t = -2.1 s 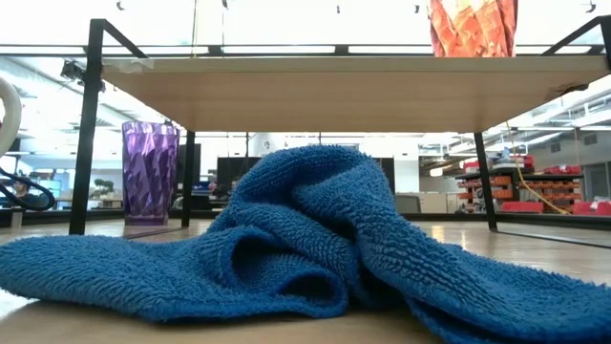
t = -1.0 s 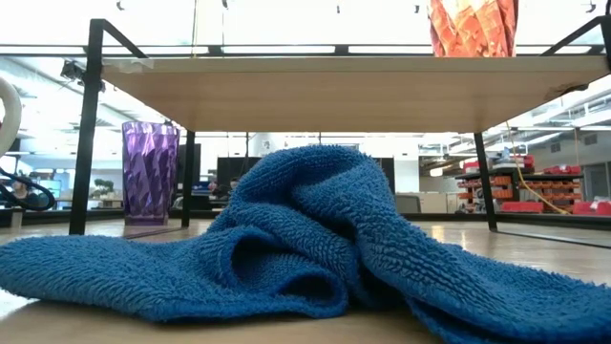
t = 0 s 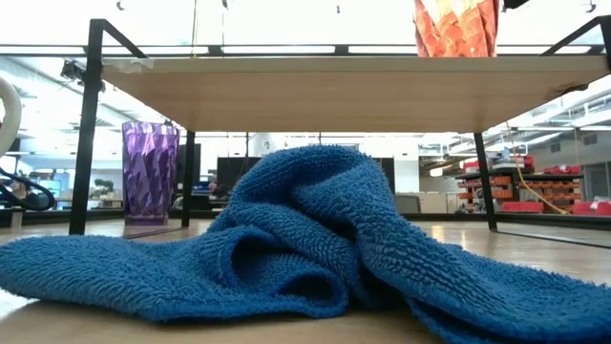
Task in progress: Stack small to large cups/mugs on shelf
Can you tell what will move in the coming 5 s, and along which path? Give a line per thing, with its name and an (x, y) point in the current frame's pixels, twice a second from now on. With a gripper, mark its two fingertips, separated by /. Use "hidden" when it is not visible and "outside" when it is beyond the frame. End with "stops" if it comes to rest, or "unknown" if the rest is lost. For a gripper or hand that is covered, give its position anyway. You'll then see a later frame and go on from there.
robot's right gripper: (513, 9)/(513, 9) outside outside outside outside outside outside outside outside outside outside

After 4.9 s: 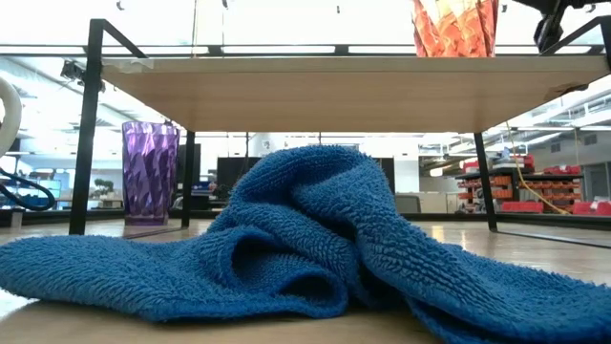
robot's right gripper: outside (487, 9)/(487, 11) (487, 10)/(487, 11) (488, 11)/(487, 13) (488, 11)/(487, 13) (488, 11)/(488, 13) (491, 7)/(490, 9) stops

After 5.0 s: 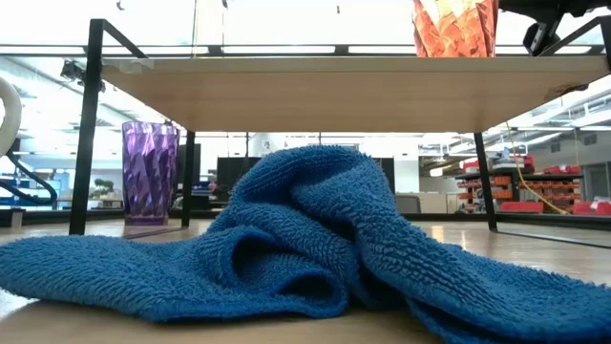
yellow mug with white handle: (8, 115) (10, 115) (11, 115) (11, 115) (18, 115) hidden hidden hidden (250, 24) (258, 25) (264, 26)
robot's left gripper: outside outside outside outside outside outside outside outside outside (228, 3)/(229, 2) (234, 21)/(234, 20)

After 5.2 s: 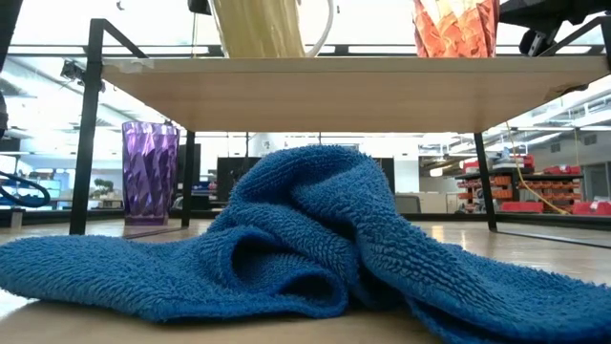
yellow mug with white handle: (264, 27) (263, 28) (263, 28) (263, 28) (263, 28) (263, 28) (263, 28) (263, 28) (264, 28) (281, 27) (299, 17)
robot's left gripper: (235, 21)/(235, 20) (243, 24)/(246, 18) (246, 5)/outside outside outside outside outside (208, 2)/outside (211, 11)/(230, 4) (234, 20)/(238, 18) outside

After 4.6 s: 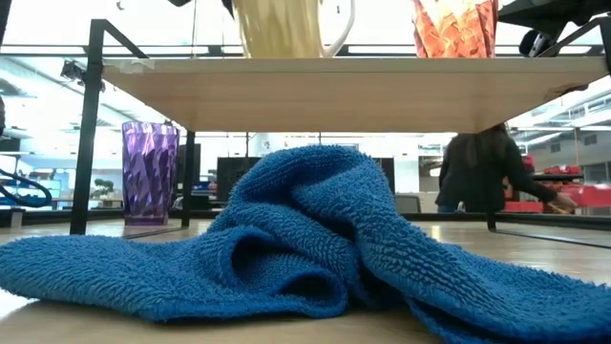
yellow mug with white handle: (284, 27) (303, 14) (309, 8) (280, 24) (289, 27) (302, 28) (302, 28) (309, 28) (317, 28) stops
robot's left gripper: (239, 18)/(241, 17) outside outside (258, 8)/(258, 6) (274, 34)/(274, 33) (297, 28)/(297, 27) (297, 35)/(297, 34) (307, 37)/(307, 34) (311, 36)/(312, 28) outside outside
robot's right gripper: (500, 19)/(499, 20) (499, 19)/(499, 20) (499, 19)/(499, 20) (498, 20)/(498, 22) (500, 26)/(499, 27) (499, 29)/(499, 30) stops

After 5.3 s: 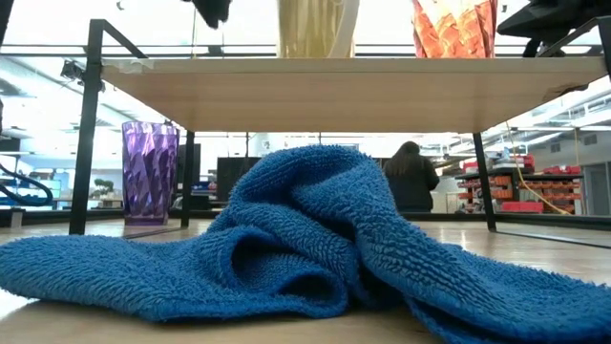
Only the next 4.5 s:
yellow mug with white handle: (317, 28) (317, 28) (330, 28) stops
robot's left gripper: (212, 25)/(218, 19) (264, 28)/(267, 25) (283, 34)/(284, 33) (283, 37)/(285, 36) (283, 37)/(284, 36) (283, 34)/(283, 34) (282, 32)/(283, 31) (285, 33)/(286, 32) (285, 34)/(286, 32) (280, 29)/(282, 27)
robot's right gripper: (501, 31)/(501, 33) outside outside outside outside outside outside outside outside outside

